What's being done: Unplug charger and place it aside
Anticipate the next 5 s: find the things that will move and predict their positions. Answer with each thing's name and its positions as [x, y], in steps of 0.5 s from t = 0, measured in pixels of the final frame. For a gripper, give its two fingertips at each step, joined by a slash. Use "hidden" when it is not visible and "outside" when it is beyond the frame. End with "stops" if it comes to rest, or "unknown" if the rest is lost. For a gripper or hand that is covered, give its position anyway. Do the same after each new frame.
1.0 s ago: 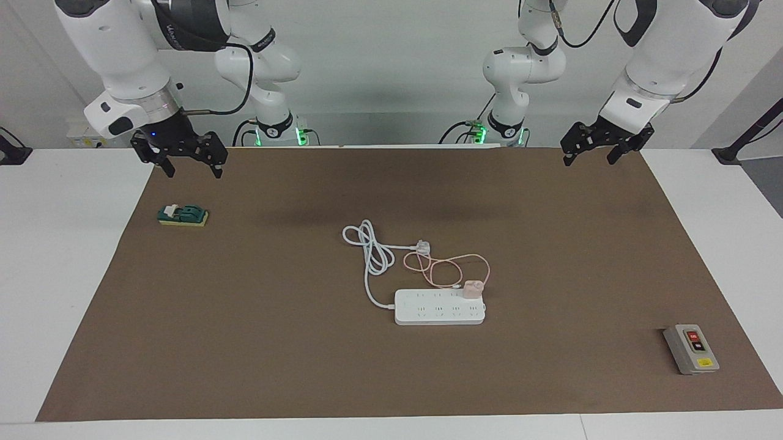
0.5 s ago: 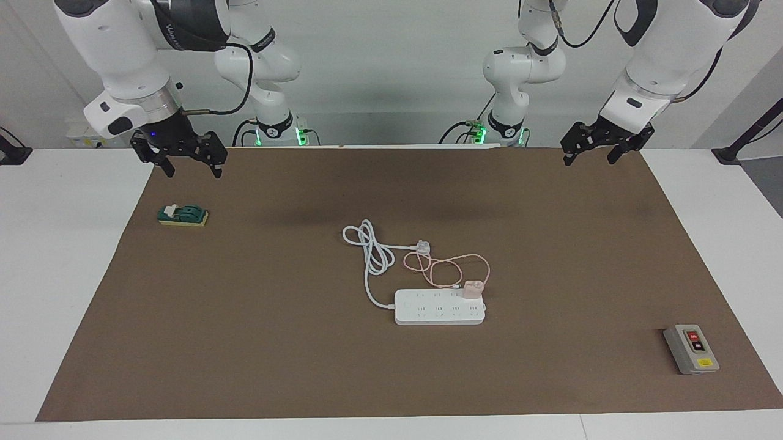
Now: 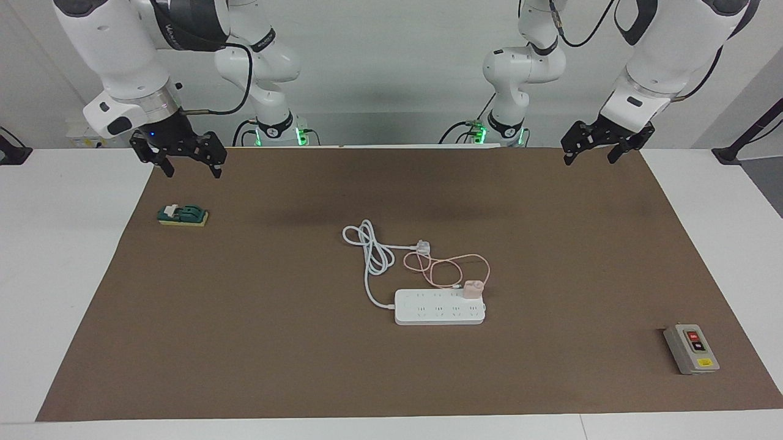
robot's left gripper: [570, 162]/[610, 160] [570, 162]/[610, 159] [570, 162]/[610, 159] [570, 162]/[610, 159] [568, 164]/[607, 160] [549, 186]/[576, 167] [506, 253]/[511, 218] [480, 300]/[472, 265] [482, 311]/[473, 277] [477, 305]/[469, 274] [473, 296]/[470, 285]
robot's right gripper: [173, 174]/[217, 175] [173, 174]/[217, 175] [198, 185]/[236, 190] [263, 209]/[290, 225] [327, 237]/[341, 265] [393, 273]/[397, 307] [416, 286]/[419, 320] stops

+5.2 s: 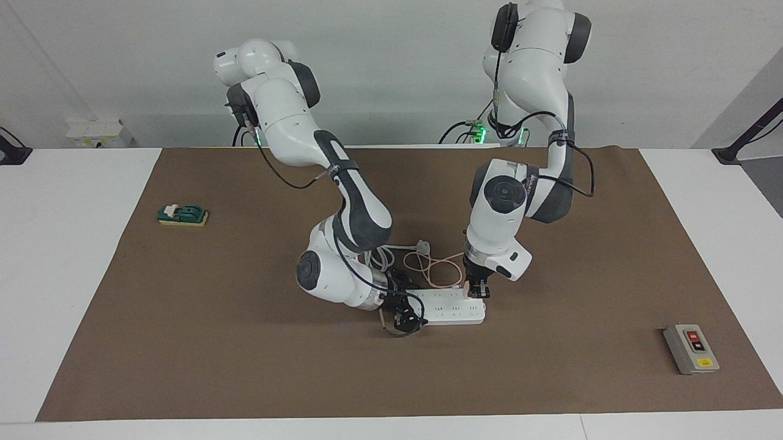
pink charger with cable: [473, 290] [474, 289] [496, 274] [585, 259] [613, 259] [612, 276] [610, 293] stops
robot's left gripper: [473, 296]/[470, 285] [473, 296]/[470, 285] [497, 280]/[494, 269] [587, 262]/[585, 250] [636, 260]/[636, 249] [611, 264]/[613, 252] [601, 265]/[607, 236] [602, 228]/[626, 207] [591, 175]/[628, 166] stops
robot's right gripper: [417, 291]/[425, 321] [417, 291]/[425, 321] [417, 291]/[425, 321] [418, 288]/[425, 321] [375, 261]/[382, 298] [299, 219]/[305, 254] [222, 202]/[244, 223] [164, 188]/[207, 193] [156, 159]/[204, 159] stops

